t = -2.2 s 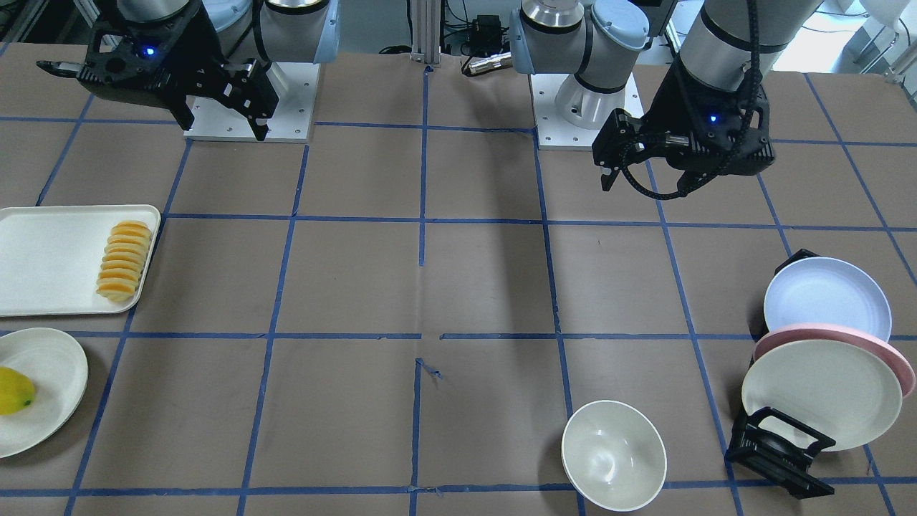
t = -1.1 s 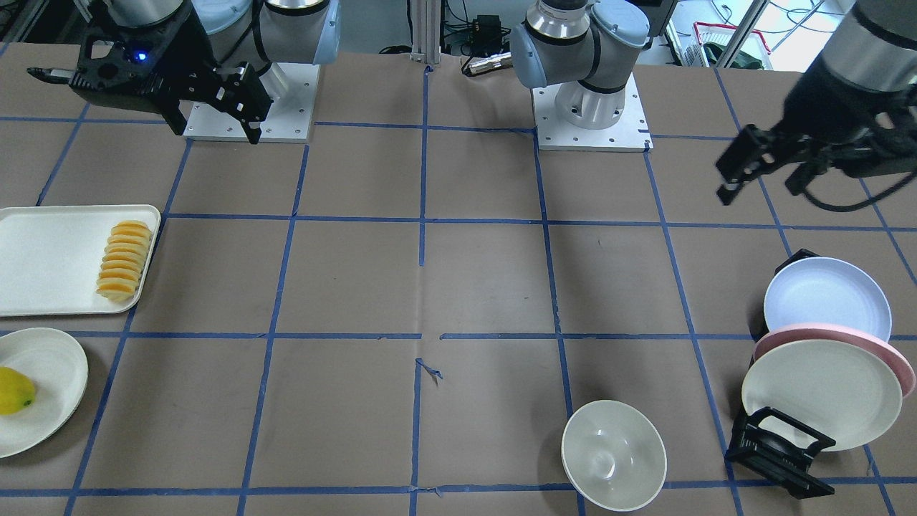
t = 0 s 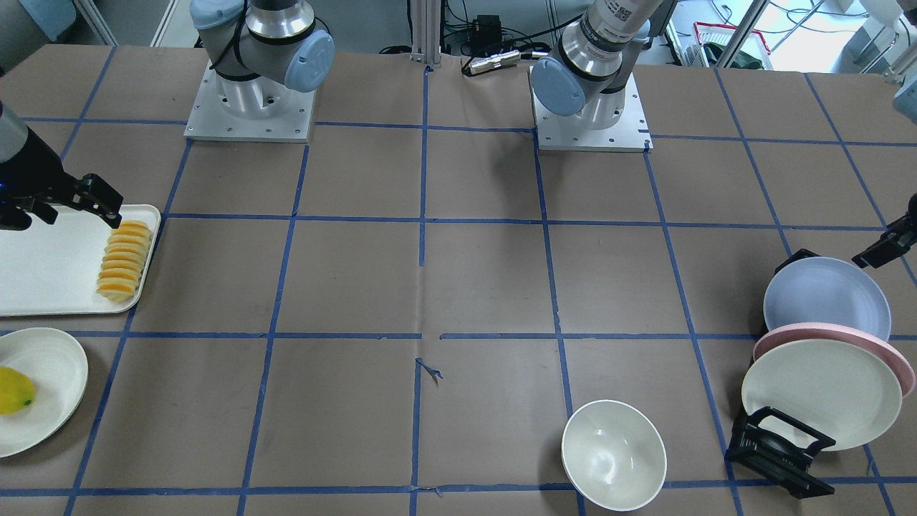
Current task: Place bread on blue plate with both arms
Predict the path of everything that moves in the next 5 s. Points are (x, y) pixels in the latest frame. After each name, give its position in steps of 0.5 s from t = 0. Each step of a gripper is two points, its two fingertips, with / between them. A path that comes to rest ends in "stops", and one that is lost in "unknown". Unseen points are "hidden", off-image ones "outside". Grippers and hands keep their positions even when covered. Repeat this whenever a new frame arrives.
sliced yellow bread loaf: (123, 261) (123, 261) (123, 261) (123, 261) (116, 256) (105, 250) (94, 241) (82, 223) (108, 215) (178, 225) (247, 244)
light blue plate: (827, 302) (827, 302) (827, 302) (827, 302) (827, 291) (828, 273) (816, 254) (726, 224) (598, 239) (477, 285) (452, 292)
robot's left gripper: (891, 233)/(859, 263) (881, 251)/(852, 278) (867, 260)/(843, 282) (859, 268)/(842, 283) (852, 274)/(851, 275) (857, 268)/(857, 268) (868, 216)/(868, 216) (805, 167)/(805, 167) (653, 226)/(653, 226) (510, 272)/(510, 272) (471, 279)/(471, 279)
robot's right gripper: (117, 223)/(57, 218) (119, 262)/(64, 260) (133, 270)/(82, 269) (141, 267)/(92, 266) (141, 267)/(99, 266) (125, 267)/(115, 267) (92, 248)/(87, 248) (64, 226)/(58, 226) (106, 222)/(100, 222) (172, 229)/(166, 229) (241, 247)/(235, 247)

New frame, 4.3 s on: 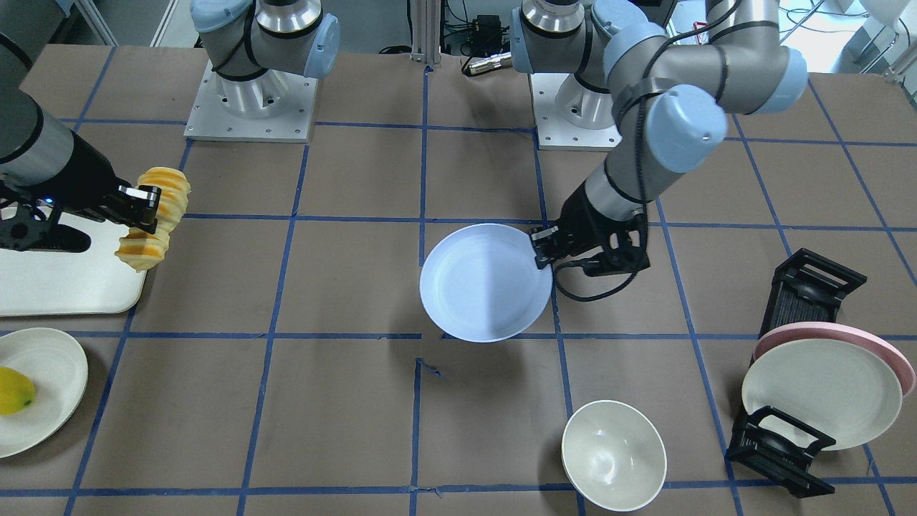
sliced yellow bread loaf: (153, 218) (223, 237) (292, 256) (359, 275) (413, 294) stops
light blue plate: (486, 282) (461, 290) (436, 297) (417, 302) stops
robot's left gripper: (545, 263)/(545, 263) (479, 278)/(479, 278) (477, 288)/(461, 290) (552, 276)/(500, 283) (646, 214)/(580, 215) (673, 176)/(601, 171) (682, 184)/(609, 179) (686, 187)/(613, 182) (687, 186)/(614, 183) (695, 184)/(623, 182) (694, 183)/(623, 182)
robot's right gripper: (152, 227)/(145, 226) (213, 238)/(207, 238) (293, 262)/(287, 262) (357, 280)/(351, 280) (413, 299)/(407, 299) (420, 298)/(415, 298) (424, 293)/(418, 293) (436, 292)/(404, 292) (434, 294)/(387, 294) (347, 267)/(288, 260) (271, 193)/(209, 179)

